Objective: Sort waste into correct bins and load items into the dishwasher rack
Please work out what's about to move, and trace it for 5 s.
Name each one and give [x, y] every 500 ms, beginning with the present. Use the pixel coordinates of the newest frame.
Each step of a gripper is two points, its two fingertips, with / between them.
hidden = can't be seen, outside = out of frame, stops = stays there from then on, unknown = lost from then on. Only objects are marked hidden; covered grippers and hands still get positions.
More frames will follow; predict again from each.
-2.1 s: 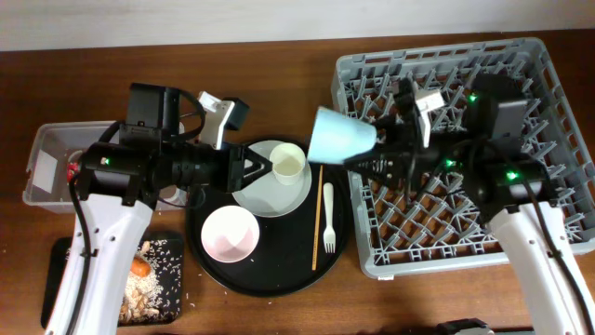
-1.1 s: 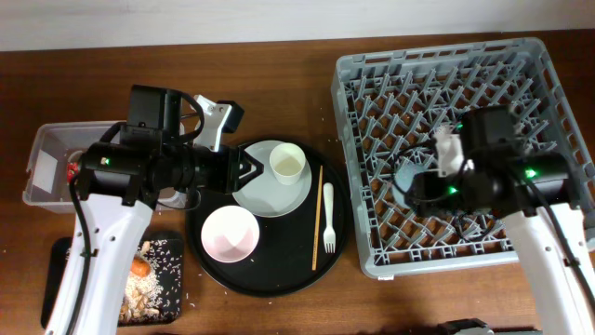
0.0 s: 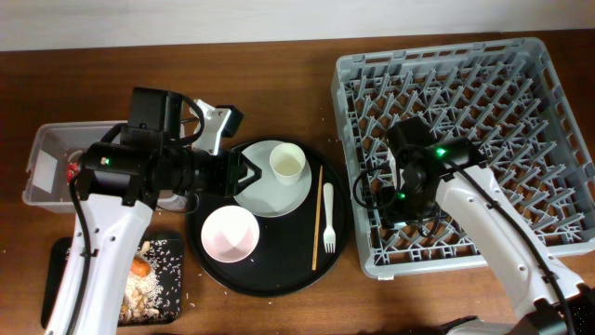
cream cup: [287, 163] [287, 163] [287, 163] [283, 156] [287, 158] [305, 172] [319, 181] [319, 181] [319, 181] [319, 180] [334, 173]
robot's left gripper: [248, 172]/[259, 173] [215, 175]/[232, 175] [262, 157]/[279, 154] [279, 167]/[279, 167] [264, 152]/[264, 152] [314, 168]/[314, 168] [316, 169]/[316, 169] [316, 169]/[316, 169] [316, 169]/[316, 169] [315, 169]/[315, 169] [309, 165]/[310, 167]
robot's right gripper: [384, 220]/[415, 215] [372, 194]/[419, 187] [386, 190]/[427, 186] [382, 192]/[431, 187] [364, 187]/[409, 178] [357, 208]/[368, 181] [347, 214]/[350, 179] [334, 216]/[332, 183] [328, 208]/[327, 177] [323, 207]/[322, 183] [324, 199]/[330, 177]

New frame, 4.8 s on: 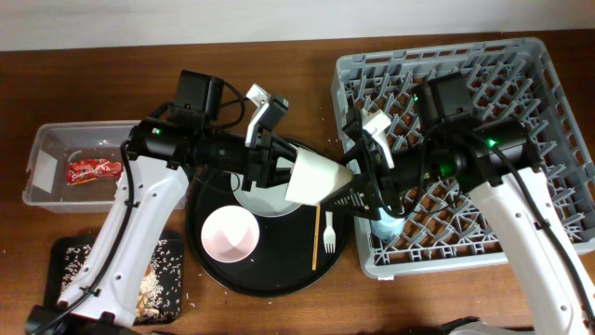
cream cup: [318, 180] [358, 163] [384, 156] [389, 165] [381, 166] [374, 165] stops
robot's left gripper: [315, 167]/[315, 170] [292, 160]/[295, 162] [273, 161]/[277, 162] [274, 165]/[278, 166] [269, 169]/[274, 169] [198, 208]/[247, 205] [201, 224]/[213, 218] [196, 229]/[203, 225] [193, 232]/[211, 226] [197, 244]/[219, 237] [205, 246]/[225, 239]
robot's right gripper: [323, 206]/[323, 182] [335, 182]/[351, 168] [387, 173]/[414, 166] [378, 171]/[402, 165] [373, 168]/[415, 157] [388, 171]/[418, 164] [388, 175]/[420, 168] stops

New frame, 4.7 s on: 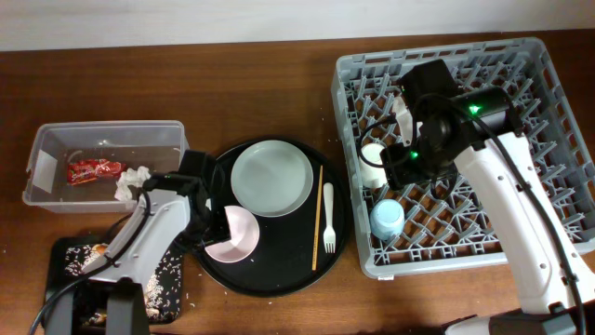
pink bowl: [231, 234] [235, 226] [244, 193] [275, 178] [287, 187] [297, 194] hidden hidden [473, 100] [458, 104] hidden
robot's left gripper: [200, 245]/[222, 239] [210, 247]/[220, 244] [211, 198]/[211, 198] [245, 179]/[245, 179] [267, 195]/[267, 195] [269, 201]/[269, 201] [269, 203]/[281, 202] [224, 184]/[272, 172] stops
robot's right gripper: [389, 179]/[422, 172] [389, 179]/[422, 172] [370, 188]/[411, 178] [376, 197]/[399, 180] [337, 190]/[365, 175] [320, 190]/[340, 179] [331, 183]/[331, 183] [427, 129]/[427, 129] [505, 98]/[505, 98] [469, 106]/[469, 106] [445, 118]/[465, 111]

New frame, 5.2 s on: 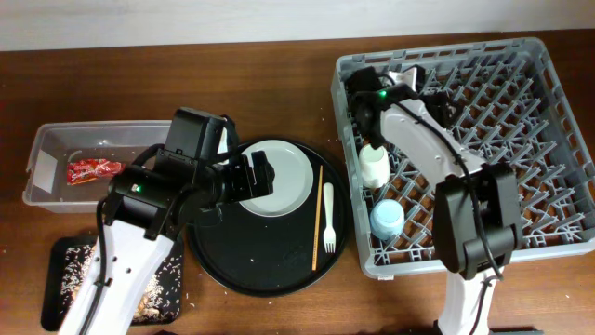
grey plate: [271, 178] [271, 178] [271, 178] [271, 178] [271, 178] [271, 178] [271, 178] [269, 179] [264, 182] [327, 142] [410, 109]
robot's left gripper: [223, 184]/[271, 172] [223, 184]/[271, 172] [223, 184]/[271, 172] [223, 184]/[271, 172] [172, 189]/[218, 165] [115, 219]/[155, 180] stops
robot's right gripper: [433, 119]/[458, 109] [421, 113]/[458, 105] [362, 156]/[405, 146] [315, 161]/[355, 154] [280, 177]/[319, 165] [285, 175]/[322, 163] [289, 165]/[312, 158] [294, 174]/[309, 170] [301, 172]/[301, 172] [315, 141]/[315, 141] [504, 101]/[504, 101]

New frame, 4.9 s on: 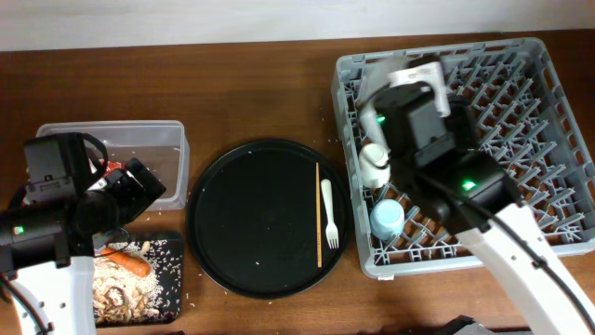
grey plate: [390, 102] [486, 133] hidden [470, 111] stops
wooden chopstick: [318, 215] [318, 215] [318, 215] [318, 215] [318, 215] [318, 215] [316, 213] [309, 205] [301, 197] [432, 167] [439, 178]
robot's right gripper: [455, 100]/[455, 100] [536, 113]/[536, 113] [515, 116]/[515, 116] [465, 118]/[490, 111] [329, 174]/[342, 169] [312, 211]/[323, 209] [313, 219]/[323, 219] [317, 219]/[317, 219] [304, 202]/[304, 202] [459, 170]/[459, 170] [441, 160]/[459, 158]

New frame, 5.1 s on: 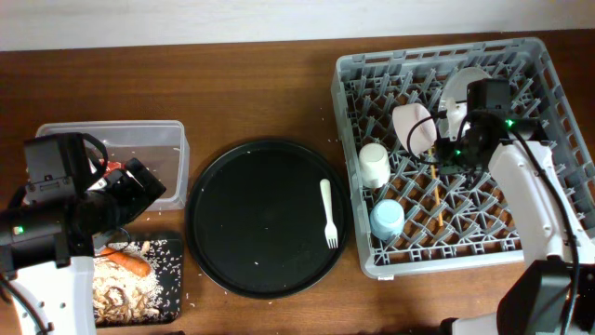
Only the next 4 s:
white plastic fork: [329, 214] [329, 214] [329, 214] [329, 214] [328, 213] [366, 193] [427, 167] [434, 170] [440, 172]
robot's right gripper: [441, 160]/[460, 157] [347, 166]/[368, 161] [315, 193]/[333, 190] [315, 205]/[331, 203] [324, 208]/[326, 208] [338, 180]/[338, 180] [448, 154]/[449, 154] [453, 140]/[453, 140] [441, 150]/[451, 148]

